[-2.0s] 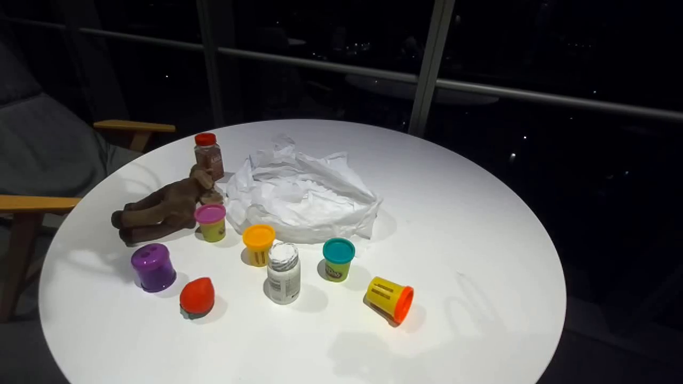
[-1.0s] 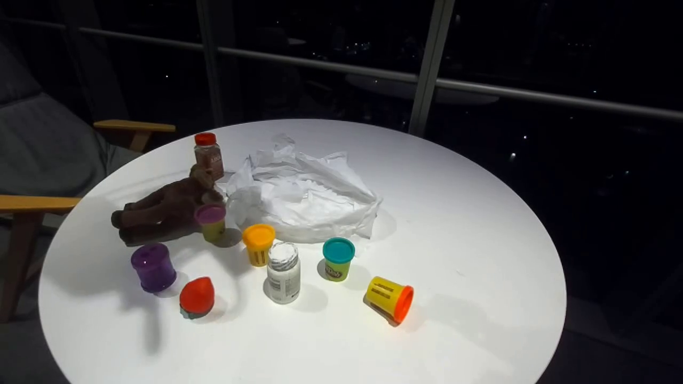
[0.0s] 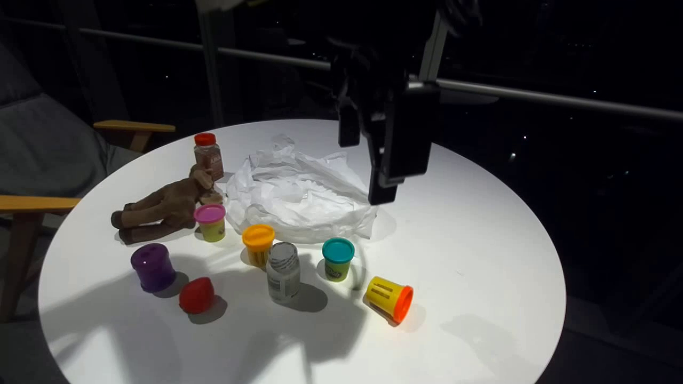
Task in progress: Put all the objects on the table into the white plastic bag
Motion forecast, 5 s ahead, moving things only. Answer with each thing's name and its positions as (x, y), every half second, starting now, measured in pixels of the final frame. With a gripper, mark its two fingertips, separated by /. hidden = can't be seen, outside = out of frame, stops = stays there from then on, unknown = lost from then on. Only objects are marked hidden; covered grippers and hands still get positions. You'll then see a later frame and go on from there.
yellow tub with red-orange lid: (390, 300) (390, 300) (390, 300) (390, 300) (390, 300) (390, 300) (386, 299) (382, 299) (375, 277) (364, 223) (330, 201)
gripper: (385, 200)/(352, 149) (346, 277)/(331, 214) (334, 295)/(324, 230) (333, 297)/(324, 231) (360, 286)/(350, 225) (386, 318)/(376, 258) (399, 329)/(390, 272) (399, 327)/(394, 294) (395, 323)/(391, 295) (386, 246)/(381, 224) (350, 213)/(343, 196)

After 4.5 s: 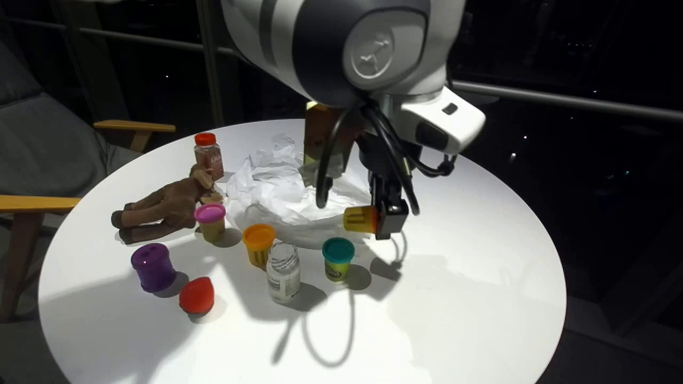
yellow tub with red-orange lid: (363, 220) (328, 201) (309, 204) (320, 210) (320, 210) (320, 210) (320, 210) hidden hidden hidden (320, 210)
yellow tub with teal lid: (338, 259) (338, 259) (338, 259) (338, 259) (338, 259) (338, 259) (338, 259) (338, 259) (332, 232) (324, 204) (317, 175)
gripper: (384, 240)/(378, 219) (348, 214)/(341, 196) (327, 212)/(319, 194) (342, 213)/(325, 185) (346, 218)/(322, 199) (356, 248)/(325, 222) (347, 271)/(314, 237) (348, 272)/(315, 238) (350, 274)/(332, 254) (347, 232)/(331, 217) (326, 181)/(312, 170)

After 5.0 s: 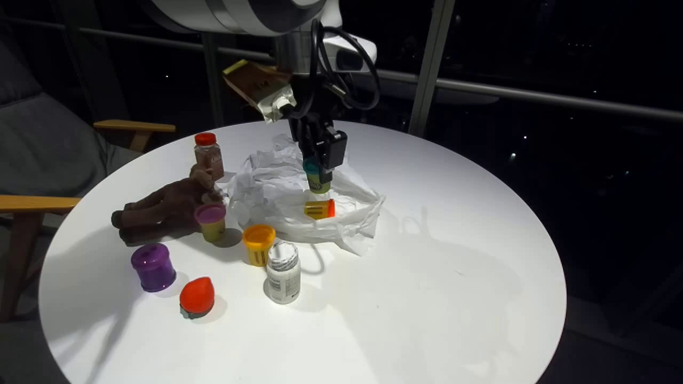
yellow tub with teal lid: (317, 175) (324, 184) (329, 188) (333, 190) (334, 190) (334, 190) (334, 190) (334, 190) (334, 190) (334, 190) hidden
gripper: (326, 181)/(312, 170) (330, 190)/(318, 180) (336, 195)/(323, 185) (343, 177)/(319, 159) (328, 167)/(302, 147) (299, 226)/(272, 194) (301, 270)/(271, 229) (294, 281)/(262, 237) (298, 280)/(266, 238) (306, 277)/(288, 255) (304, 262)/(300, 258)

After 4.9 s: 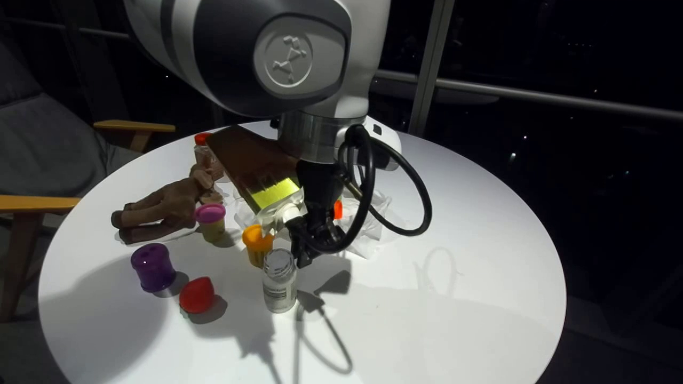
white pill bottle: (280, 282) (280, 282) (280, 282) (280, 282) (281, 281) (284, 260) (284, 199) (295, 166) (299, 186) (302, 190) (303, 191)
gripper: (303, 264)/(299, 259) (312, 264)/(295, 241) (311, 277)/(288, 235) (293, 297)/(277, 251) (283, 295)/(273, 262) (287, 279)/(280, 258) (285, 205)/(276, 189) (296, 161)/(286, 150) (299, 183)/(291, 172) (305, 194)/(297, 182) (309, 178)/(292, 155)

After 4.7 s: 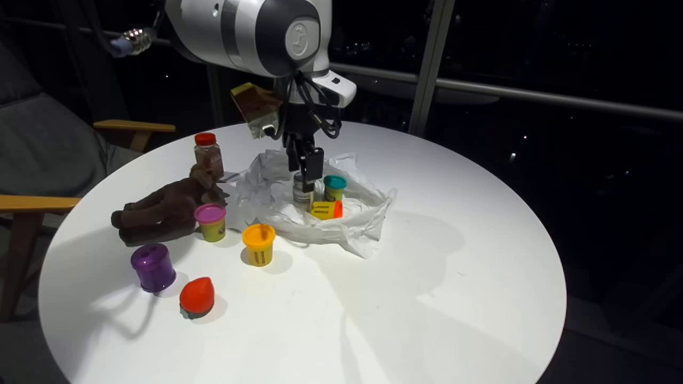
yellow tub with light orange lid: (258, 244) (258, 244) (258, 244) (258, 244) (258, 244) (259, 245) (262, 247) (268, 247) (273, 224) (279, 174) (289, 153)
gripper: (308, 191)/(295, 173) (299, 176)/(281, 154) (271, 217)/(247, 191) (270, 246)/(236, 219) (267, 252)/(230, 223) (271, 262)/(235, 233) (281, 259)/(253, 237) (284, 254)/(270, 244) (291, 237)/(277, 227) (296, 178)/(284, 170) (301, 154)/(292, 145)

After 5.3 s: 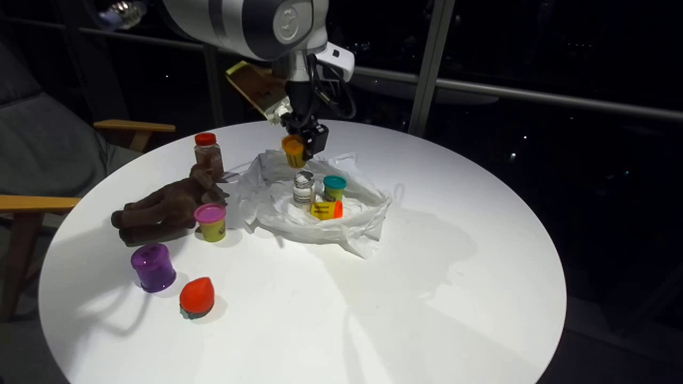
yellow tub with light orange lid: (295, 151) (303, 174) (303, 182) stops
gripper: (307, 160)/(299, 151) (316, 182)/(306, 174) (323, 156)/(300, 137) (338, 129)/(313, 115) (333, 167)/(310, 146) (274, 265)/(256, 230) (278, 262)/(260, 227) (266, 258)/(247, 225) (242, 225)/(217, 200) (220, 220)/(192, 196) (231, 225)/(206, 203)

